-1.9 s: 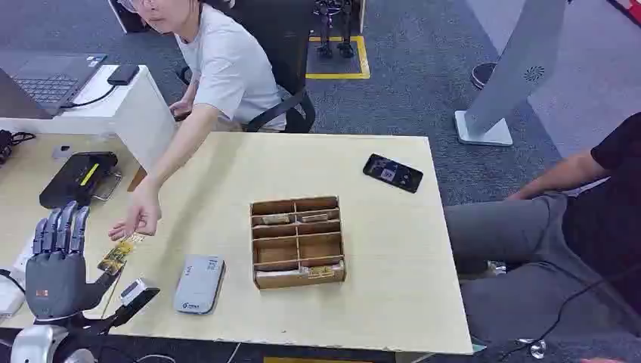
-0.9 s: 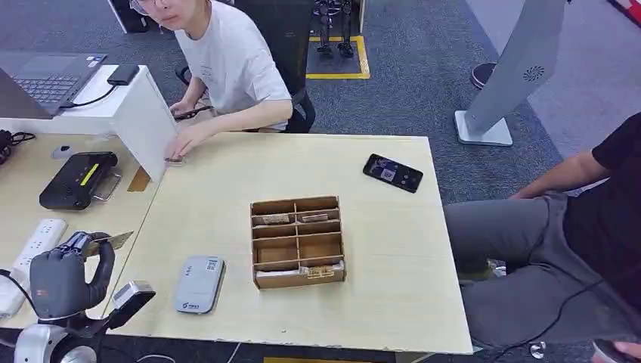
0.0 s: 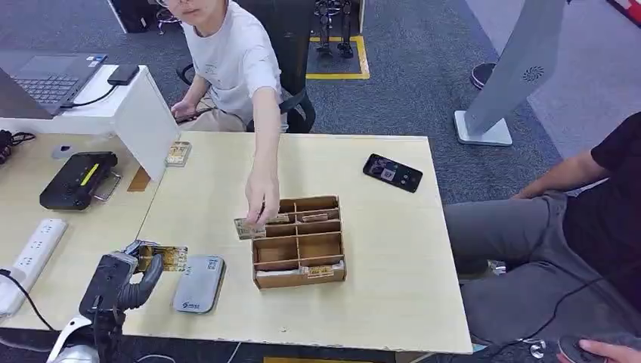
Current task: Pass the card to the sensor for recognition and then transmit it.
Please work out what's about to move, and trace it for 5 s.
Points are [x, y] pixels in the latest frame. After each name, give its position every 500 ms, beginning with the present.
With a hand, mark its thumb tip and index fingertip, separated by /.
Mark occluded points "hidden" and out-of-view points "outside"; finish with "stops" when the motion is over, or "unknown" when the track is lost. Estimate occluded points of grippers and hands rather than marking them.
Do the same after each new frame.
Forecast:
yellow printed card: [163, 259] [165, 264] [166, 270] [167, 278] [170, 288] [174, 291] [174, 291] [134, 217] [92, 153] [95, 149] [99, 148]
brownish printed card: [249, 229] [261, 245] [273, 262] [277, 269] stops
grey robot hand: [158, 258]/[153, 245] [160, 262]/[154, 251] [162, 267]/[156, 257] [164, 276]/[159, 266] [168, 286]/[162, 277] [171, 290]/[166, 280] [171, 289]/[166, 279] [127, 216]/[119, 207] [81, 153]/[70, 143] [87, 153]/[82, 143] [94, 154]/[93, 145]
white-shirted person's right-side hand: [250, 222]/[260, 224] [247, 206]/[256, 209] [245, 191]/[251, 195] [233, 174]/[235, 185] [223, 164]/[220, 180] [226, 163]/[224, 178] [231, 149]/[230, 163] [211, 175]/[212, 191] [200, 172]/[201, 186] [147, 154]/[150, 162] [105, 141]/[109, 146]
white-shirted person's left-side hand: [178, 110]/[176, 118] [180, 111]/[177, 119] [181, 112]/[178, 119] [193, 116]/[188, 124] [203, 119]/[196, 128] [181, 62]/[183, 78] [178, 34]/[173, 49] [152, 68]/[156, 79] [153, 77]/[154, 85] [157, 83]/[158, 91] [159, 85]/[160, 94]
black-shirted person's hand with watch: [601, 349]/[580, 343] [590, 353]/[568, 350] [580, 357]/[556, 356] outside outside [593, 357]/[567, 352] [614, 312]/[586, 329] [595, 257]/[573, 269] [569, 261]/[542, 261] [562, 266]/[536, 268] [556, 272]/[529, 274]

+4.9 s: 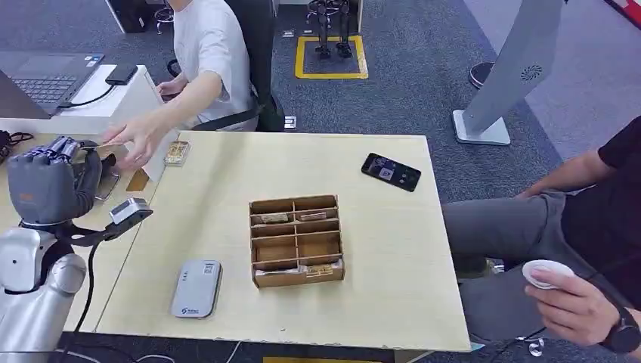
yellow printed card: [98, 146] [102, 153] [160, 159] [182, 141] [180, 144] [179, 146] [178, 148] [177, 150] stops
grey robot hand: [92, 152]/[91, 143] [101, 160]/[98, 149] [133, 183]/[101, 122] [195, 245]/[192, 181] [201, 253]/[199, 189] [229, 284]/[234, 222] [256, 316]/[269, 256] [278, 338]/[296, 280] [281, 323]/[292, 263] [281, 311]/[286, 251] [273, 304]/[275, 244]
white-shirted person's right-side hand: [104, 139]/[109, 143] [107, 146]/[106, 155] [169, 138]/[161, 147] [190, 124]/[187, 133] [183, 126]/[184, 137] [183, 130]/[185, 141] [183, 133]/[186, 145] [182, 136]/[187, 149] [180, 139]/[186, 151] [180, 140]/[186, 154] [180, 139]/[186, 157]
white-shirted person's left-side hand: [160, 87]/[161, 95] [153, 77]/[157, 88] [135, 43]/[125, 57] [136, 15]/[122, 30] [106, 29]/[99, 41] [112, 40]/[106, 50] [117, 51]/[113, 60] [124, 61]/[121, 69] [139, 69]/[137, 77] [148, 73]/[146, 81] [148, 73]/[146, 81]
black-shirted person's hand with watch: [557, 271]/[531, 273] [551, 275]/[522, 278] [583, 229]/[562, 231] [623, 223]/[602, 224] [585, 235]/[562, 237] [571, 234]/[547, 237] [558, 233]/[533, 237] [545, 235]/[519, 239] [538, 245]/[512, 251] [532, 252]/[507, 260] [530, 254]/[508, 262]

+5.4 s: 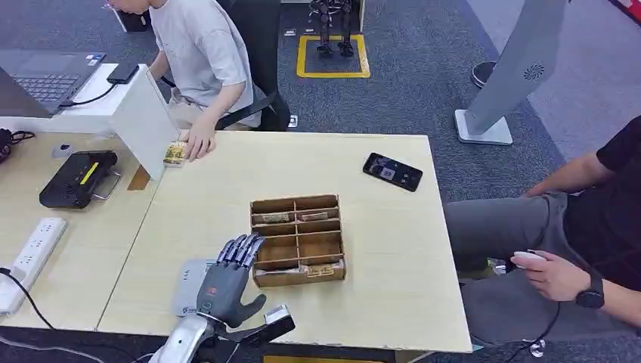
grey robot hand: [263, 297]/[263, 239] [260, 295]/[259, 237] [264, 302]/[263, 243] [269, 309]/[267, 249] [268, 312]/[268, 252] stops
white-shirted person's left-side hand: [148, 73]/[146, 81] [148, 73]/[146, 81] [149, 55]/[146, 66] [150, 37]/[146, 50] [151, 35]/[148, 50] [152, 38]/[151, 53] [153, 39]/[151, 53] stops
black-shirted person's hand with watch: [534, 252]/[511, 259] [540, 250]/[516, 256] [540, 248]/[516, 253] [541, 247]/[516, 250] [542, 244]/[518, 246] stops

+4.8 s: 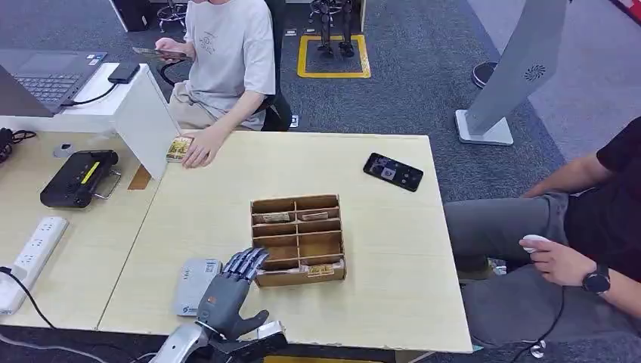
grey robot hand: [267, 313]/[267, 254] [267, 307]/[277, 253] [267, 306]/[280, 253] [267, 306]/[280, 254] [268, 304]/[281, 252] [269, 303]/[281, 250] [271, 302]/[282, 249] [274, 303]/[284, 249] [274, 298]/[282, 253] [272, 291]/[279, 261] [271, 283]/[276, 269]

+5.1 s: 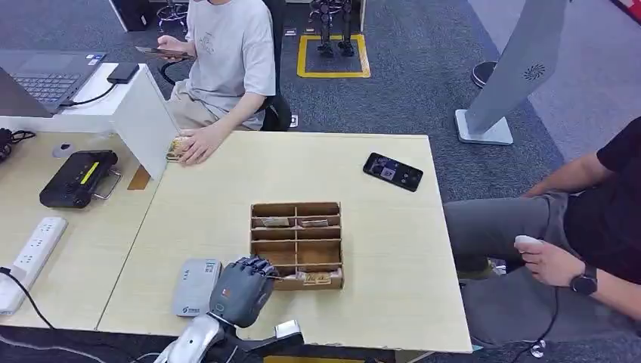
brownish printed card: [276, 277] [275, 277] [269, 274] [243, 257] [227, 246] [225, 246] [198, 208] [177, 181] [174, 180] [173, 180] [184, 168]
grey robot hand: [270, 282]/[275, 271] [270, 282]/[276, 271] [265, 279]/[271, 267] [237, 257]/[242, 246] [220, 244]/[224, 233] [219, 244]/[223, 233] [194, 206]/[194, 194] [175, 181]/[174, 168] [172, 181]/[171, 168] [171, 181]/[170, 167] [169, 194]/[150, 154]
white-shirted person's right-side hand: [180, 132]/[176, 151] [179, 131]/[173, 150] [179, 130]/[172, 150] [181, 130]/[173, 151] [188, 133]/[183, 151] [201, 142]/[199, 149] [198, 145]/[198, 155] [192, 164]/[194, 178] [191, 177]/[189, 190] [193, 178]/[187, 190] [191, 164]/[189, 174]
white-shirted person's left-side hand: [158, 40]/[154, 54] [158, 41]/[155, 55] [158, 44]/[155, 57] [154, 58]/[154, 69] [154, 73]/[156, 83] [159, 88]/[161, 98] stops
black-shirted person's hand with watch: [538, 241]/[515, 246] [588, 238]/[567, 244] [628, 237]/[607, 244] [622, 241]/[601, 249] [595, 247]/[575, 257] [547, 254]/[532, 269] [549, 259]/[534, 275] [548, 262]/[532, 279] [550, 270]/[537, 287] [571, 307]/[563, 330] outside

